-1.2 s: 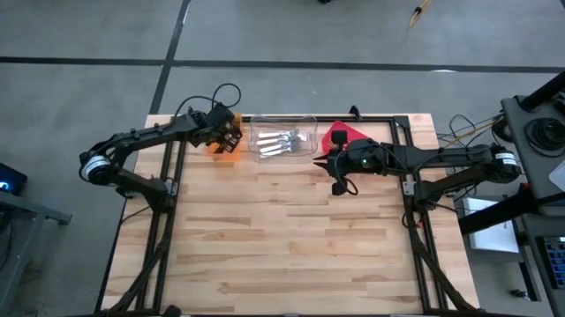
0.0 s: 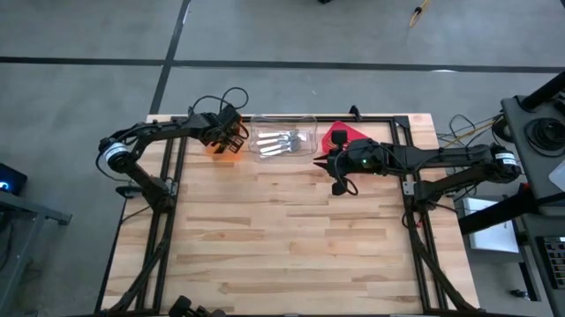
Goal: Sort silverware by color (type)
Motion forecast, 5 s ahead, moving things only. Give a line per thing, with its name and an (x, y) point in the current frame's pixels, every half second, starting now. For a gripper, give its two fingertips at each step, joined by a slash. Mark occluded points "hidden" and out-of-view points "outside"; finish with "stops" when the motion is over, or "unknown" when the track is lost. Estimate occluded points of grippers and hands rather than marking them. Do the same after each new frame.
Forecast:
robot's left gripper: (224, 134)/(224, 134) (223, 134)/(224, 135) (228, 135)/(230, 136) (249, 161)/(249, 161) (236, 165)/(236, 165) (232, 171)/(232, 171) (231, 173)/(231, 173) stops
robot's right gripper: (314, 162)/(314, 160) (314, 162)/(314, 160) (313, 165)/(313, 163) (317, 167)/(317, 165) (333, 169)/(333, 167) (347, 171)/(348, 169) (356, 169)/(356, 167) (356, 170)/(356, 169) (358, 160)/(359, 159) stops

